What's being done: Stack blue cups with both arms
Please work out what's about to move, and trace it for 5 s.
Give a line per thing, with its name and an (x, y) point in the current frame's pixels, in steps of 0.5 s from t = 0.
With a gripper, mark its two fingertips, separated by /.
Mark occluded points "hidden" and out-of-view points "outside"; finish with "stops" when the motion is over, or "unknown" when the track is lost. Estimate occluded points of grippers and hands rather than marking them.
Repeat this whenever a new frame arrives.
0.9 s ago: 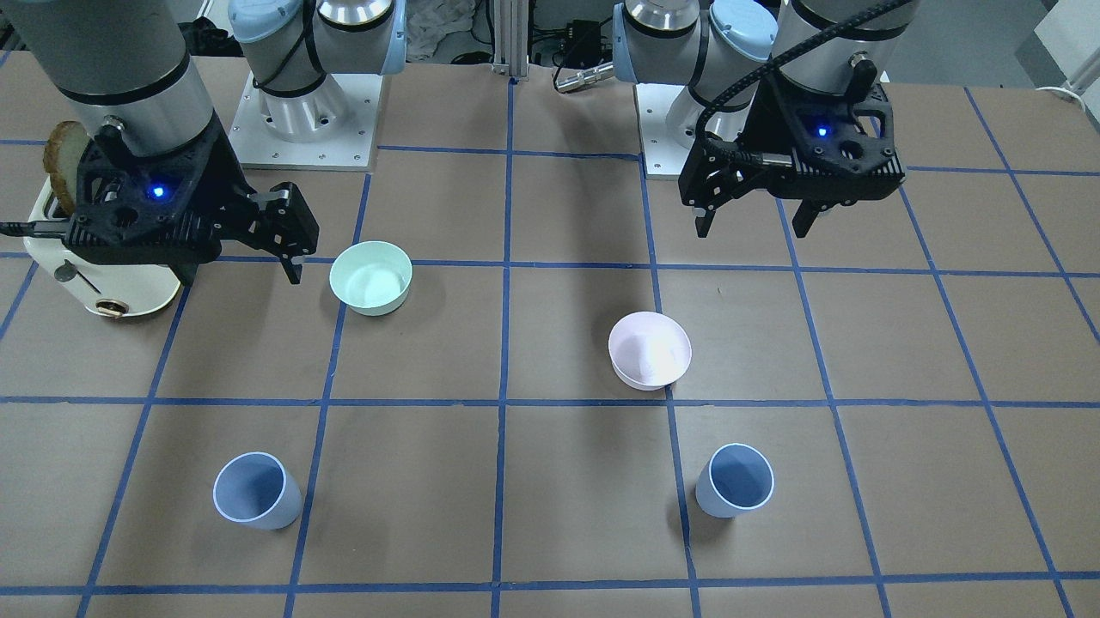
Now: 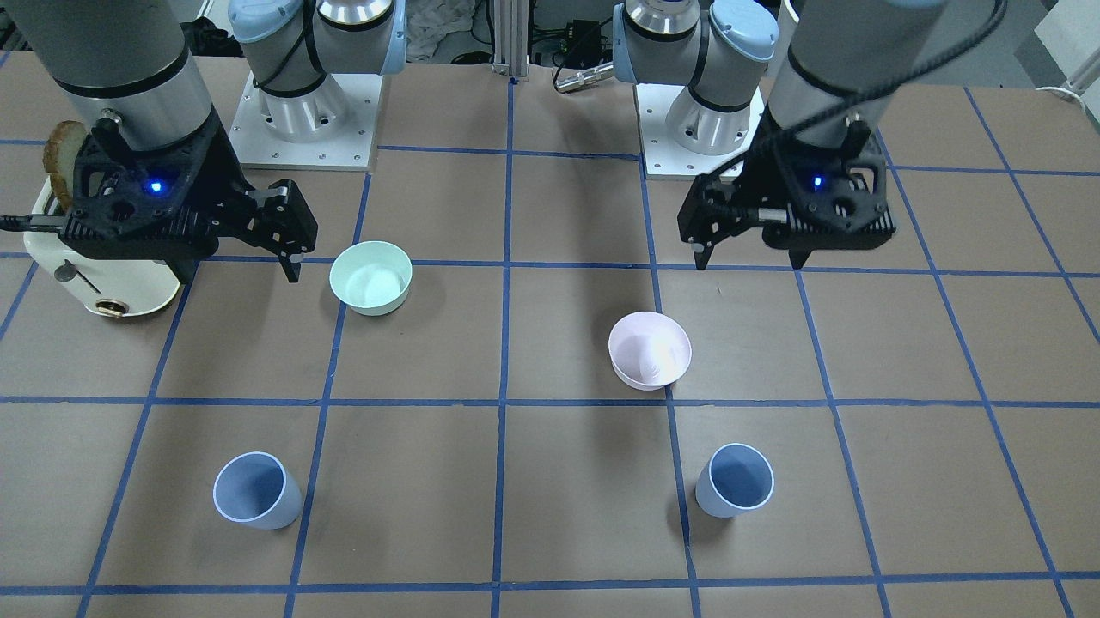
blue cup: (734, 481) (734, 481) (734, 481) hidden hidden hidden hidden (505, 378) stops
robot's left gripper: (788, 265)/(702, 266) (758, 413)/(681, 414) (745, 475)/(678, 475) (721, 488)/(695, 488) (683, 486)/(679, 487) (537, 433)/(534, 433) (487, 377)/(480, 378) (530, 369)/(476, 375) (648, 365)/(572, 382) (772, 313)/(687, 316) (775, 249)/(690, 244)
robot's right gripper: (294, 277)/(196, 278) (294, 277)/(196, 278) (295, 277)/(198, 278) (295, 277)/(198, 278) (296, 277)/(199, 278) (298, 277)/(202, 278) (298, 277)/(203, 278) (298, 277)/(203, 278) (297, 281)/(203, 282) (248, 395)/(155, 395) (227, 508)/(141, 510)

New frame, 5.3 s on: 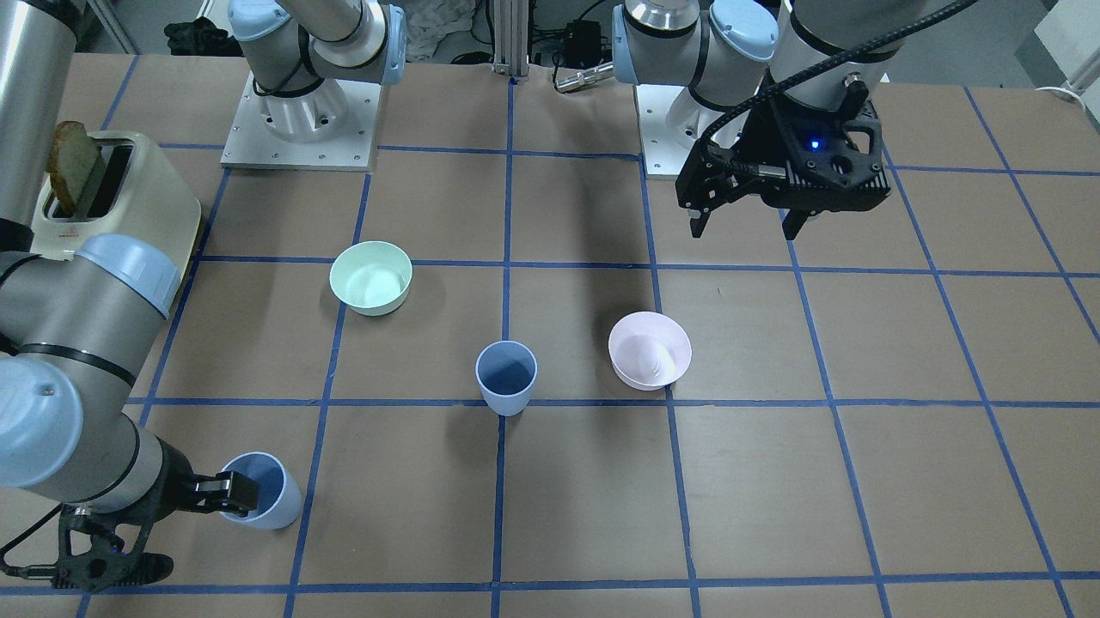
blue cup: (258, 491) (258, 491) (302, 467) (354, 438) (407, 410) (441, 387) (474, 363) (505, 342) (506, 353) stops
robot's right gripper: (243, 507)/(163, 511) (252, 498)/(176, 503) (243, 494)/(214, 496) (248, 478)/(244, 478) (368, 407)/(364, 407) (458, 341)/(455, 341) (474, 329)/(470, 329) (473, 332)/(470, 332) (475, 349)/(448, 349) (389, 352)/(303, 356) (317, 305)/(222, 314)

